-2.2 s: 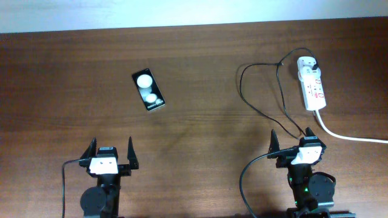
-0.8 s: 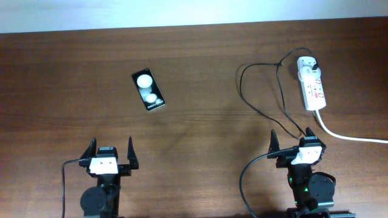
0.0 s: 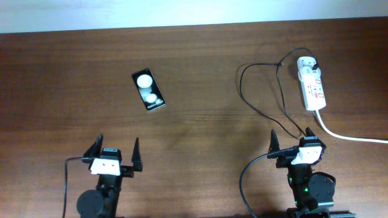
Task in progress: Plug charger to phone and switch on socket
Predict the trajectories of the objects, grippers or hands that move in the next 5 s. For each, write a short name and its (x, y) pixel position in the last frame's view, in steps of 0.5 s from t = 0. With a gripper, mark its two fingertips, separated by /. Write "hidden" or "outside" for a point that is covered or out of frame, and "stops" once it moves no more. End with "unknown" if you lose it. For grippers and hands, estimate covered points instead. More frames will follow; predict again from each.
black smartphone: (149, 90) (149, 90) (149, 90) (149, 90) (149, 90) (149, 93) (150, 98) (150, 103) (145, 104) (125, 104) (135, 129)
robot's left gripper: (103, 136)/(136, 138) (96, 112)/(131, 113) (119, 98)/(148, 86) (133, 96)/(157, 84) (135, 95)/(158, 84) (137, 98)/(160, 86) (141, 101)/(159, 93) (141, 108)/(163, 96) (140, 107)/(157, 97) (107, 109)/(130, 93) (139, 138)/(156, 124)

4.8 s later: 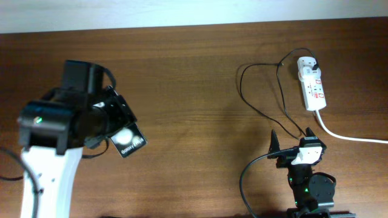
black smartphone: (119, 129) (159, 128) (164, 119) (169, 119) (171, 119) (177, 122) (180, 123) (184, 119) (181, 120) (176, 125) (170, 124)
robot's left gripper: (104, 132)/(127, 116) (151, 137)/(167, 122) (158, 128)/(167, 109) (168, 126)/(175, 107) (168, 126)/(174, 107) (170, 128)/(178, 110) (173, 130)/(183, 113) (158, 123)/(171, 103) (149, 147)/(157, 130) (176, 126)/(174, 112) (173, 117)/(173, 116)
robot's right gripper: (275, 131)/(307, 129) (274, 131)/(307, 130) (243, 155)/(248, 152) (227, 145)/(246, 143) (168, 139)/(188, 131) (171, 127)/(185, 124) (177, 130)/(181, 129) (185, 128)/(185, 128) (184, 126)/(184, 126) (180, 128)/(180, 128) (177, 127)/(178, 131)

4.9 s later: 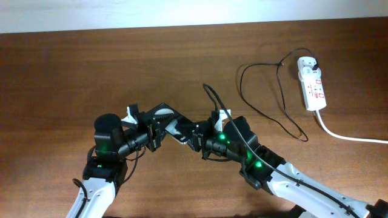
black smartphone: (173, 124) (157, 126) (158, 125) (158, 125) (158, 125) (158, 125) (158, 119) (159, 115) stops
black charger cable: (278, 94) (278, 94) (278, 94) (278, 96) (277, 106) (277, 106) (278, 111) (265, 124) (257, 131) stops
robot's left gripper: (173, 116)/(172, 115) (156, 120)/(156, 119) (161, 119)/(161, 119) (160, 119)/(160, 118) (160, 119)/(160, 118) (160, 119)/(160, 118) (160, 112)/(160, 111) (160, 107)/(159, 106) (164, 105)/(164, 104) stops
robot's right gripper: (177, 128)/(177, 128) (199, 132)/(213, 135) (249, 55)/(271, 63) (261, 64)/(267, 68) (208, 100)/(226, 96) (214, 94)/(222, 93) (235, 99)/(236, 99) (188, 156)/(188, 156) (184, 154)/(184, 154) (182, 155)/(182, 155) (179, 155)/(179, 155)

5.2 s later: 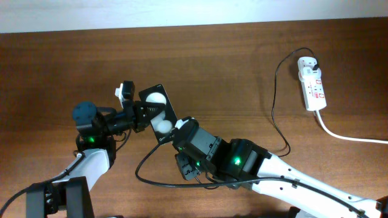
black smartphone: (159, 114) (158, 112) (157, 110) (167, 113) (188, 115) (194, 116) stops
robot's left gripper: (165, 107)/(164, 106) (163, 104)/(163, 104) (162, 104)/(162, 104) (172, 110)/(172, 110) (199, 98)/(199, 98) (195, 111)/(208, 107) (188, 110)/(208, 107) (152, 110)/(179, 109) (78, 139)/(120, 134) outside/(70, 196) outside
robot's right gripper: (181, 157)/(181, 157) (178, 152)/(178, 152) (173, 148)/(173, 148) (194, 136)/(216, 126) (234, 139)/(268, 130) (236, 140)/(273, 134) (236, 140)/(273, 134) (237, 141)/(273, 134) (216, 144)/(251, 137) (236, 134)/(270, 142) (267, 119)/(299, 135)

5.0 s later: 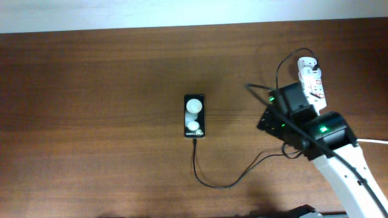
robot's left gripper: outside outside outside outside outside outside outside outside outside outside (56, 171)/(92, 157)
robot's right gripper: (267, 119)/(299, 135) (335, 94)/(335, 94) (323, 81)/(323, 81) (319, 81)/(319, 81) (316, 82)/(316, 82) (323, 78)/(323, 78) (315, 83)/(315, 83) (344, 69)/(344, 69) outside (361, 142)/(362, 141) outside

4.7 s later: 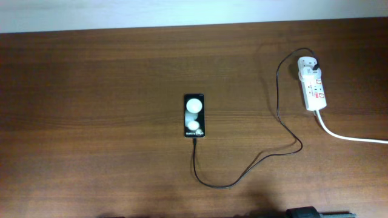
robot's left gripper: outside (84, 143)/(117, 136) (99, 139)/(132, 138) stops
robot's right gripper: outside outside outside outside (360, 158)/(387, 142) (286, 126)/(321, 125) (273, 133)/(304, 133) (274, 130)/(305, 130) (274, 130)/(305, 130) (278, 130)/(311, 130) (278, 130)/(311, 130)

